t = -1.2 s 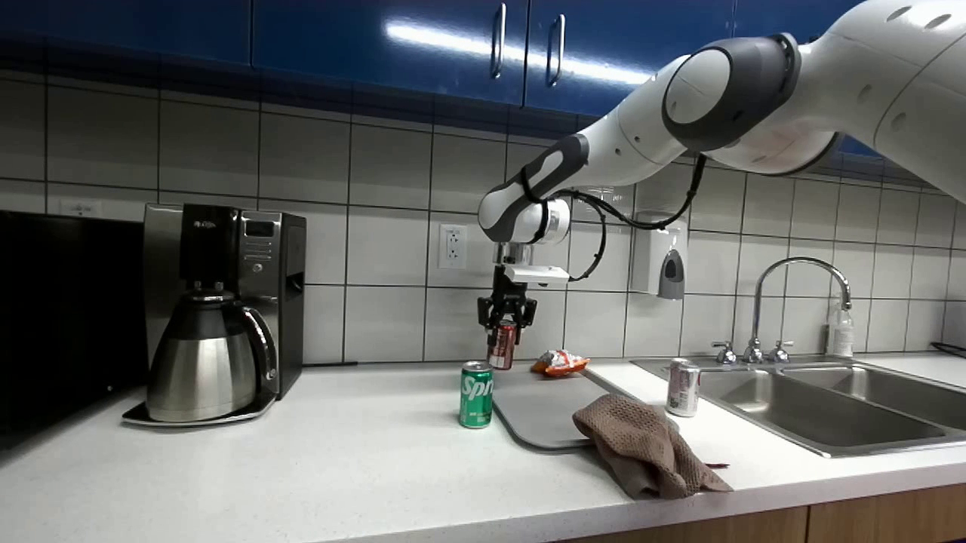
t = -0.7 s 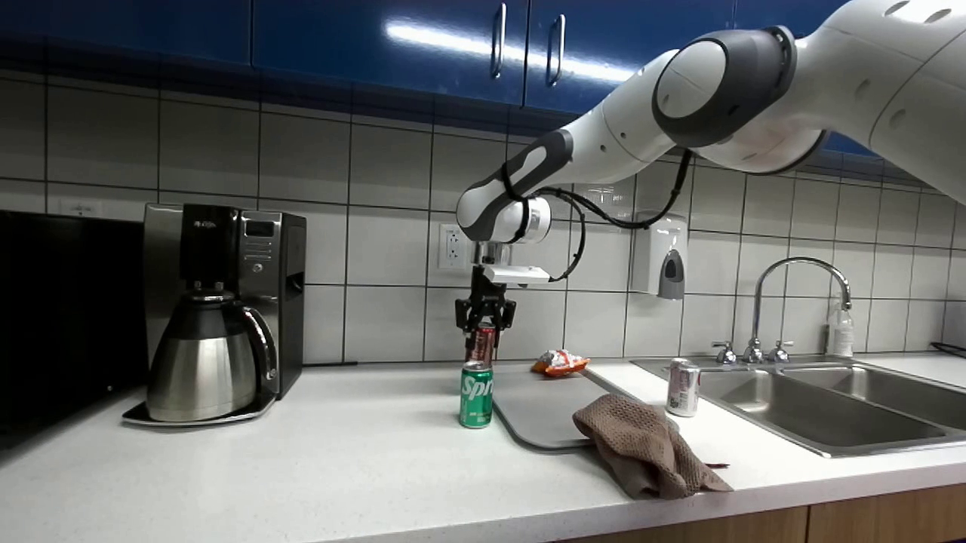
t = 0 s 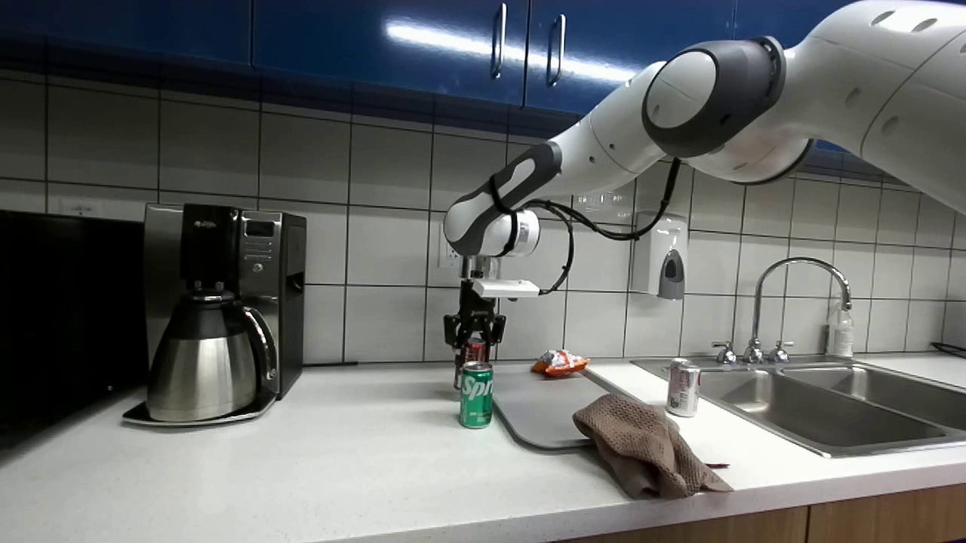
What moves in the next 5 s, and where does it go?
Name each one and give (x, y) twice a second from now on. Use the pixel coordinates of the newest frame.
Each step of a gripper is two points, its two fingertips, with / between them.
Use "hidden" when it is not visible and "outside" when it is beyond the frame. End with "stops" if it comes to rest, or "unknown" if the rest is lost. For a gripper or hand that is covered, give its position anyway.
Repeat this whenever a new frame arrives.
gripper: (483, 363)/(462, 367) (483, 368)/(461, 372) (487, 362)/(456, 369) (483, 345)/(452, 351) (489, 324)/(458, 329) (512, 321)/(482, 325) (542, 322)/(515, 325) (575, 329)/(551, 335) (613, 335)/(587, 345) (622, 338)/(593, 346) (622, 339)/(593, 347)

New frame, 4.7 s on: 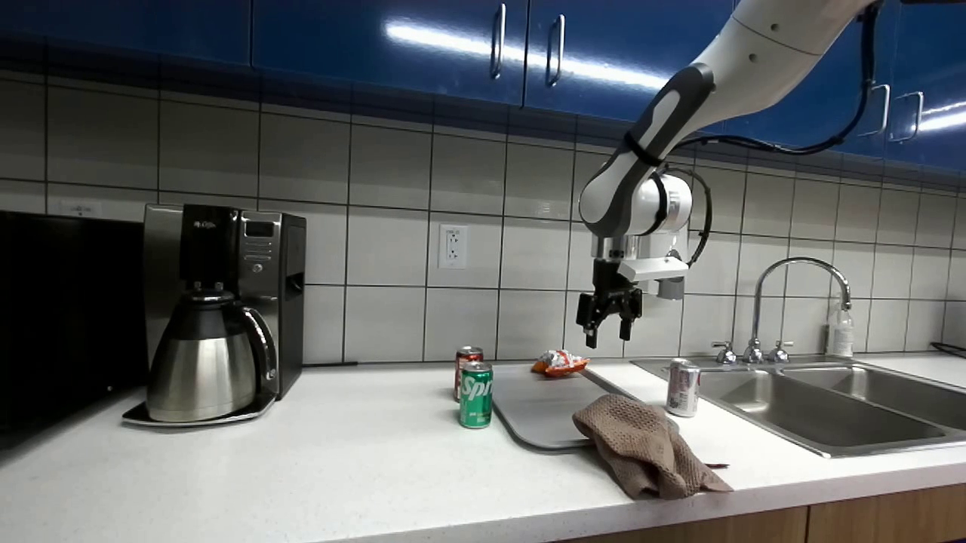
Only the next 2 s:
gripper: (622, 339)/(593, 347) (622, 339)/(593, 348) (622, 339)/(593, 348) (626, 344)/(597, 353) (646, 339)/(616, 348)

